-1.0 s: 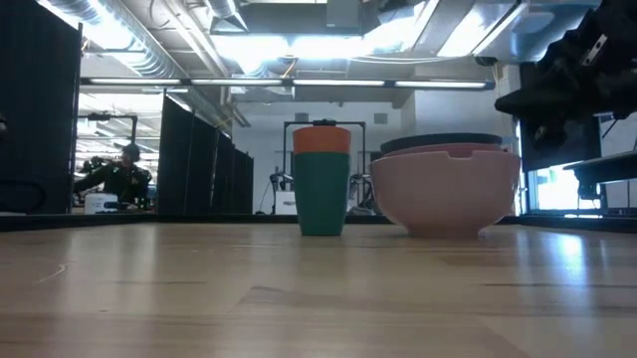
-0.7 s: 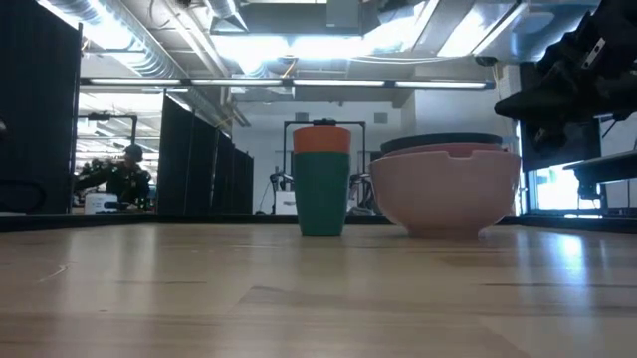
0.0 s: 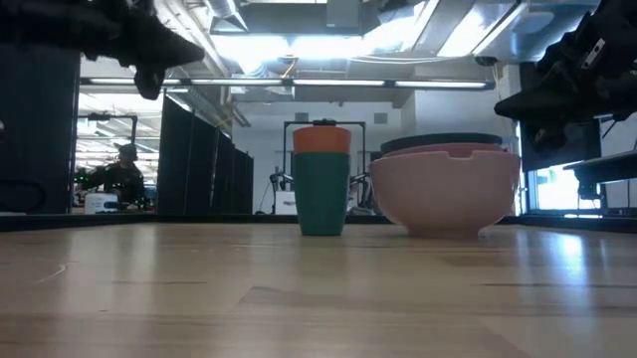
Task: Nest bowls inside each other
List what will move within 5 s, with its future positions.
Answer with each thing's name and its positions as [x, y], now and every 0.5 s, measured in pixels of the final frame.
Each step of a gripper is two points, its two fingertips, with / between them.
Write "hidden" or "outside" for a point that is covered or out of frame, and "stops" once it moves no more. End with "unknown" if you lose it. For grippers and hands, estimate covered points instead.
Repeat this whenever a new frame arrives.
robot's left gripper: [205, 55]/[205, 55] [176, 41]/[176, 41] [172, 77]/[172, 77] [172, 97]/[172, 97] [153, 44]/[153, 44] [162, 33]/[162, 33] [168, 75]/[168, 75] [168, 84]/[168, 84] [168, 90]/[168, 90] stops

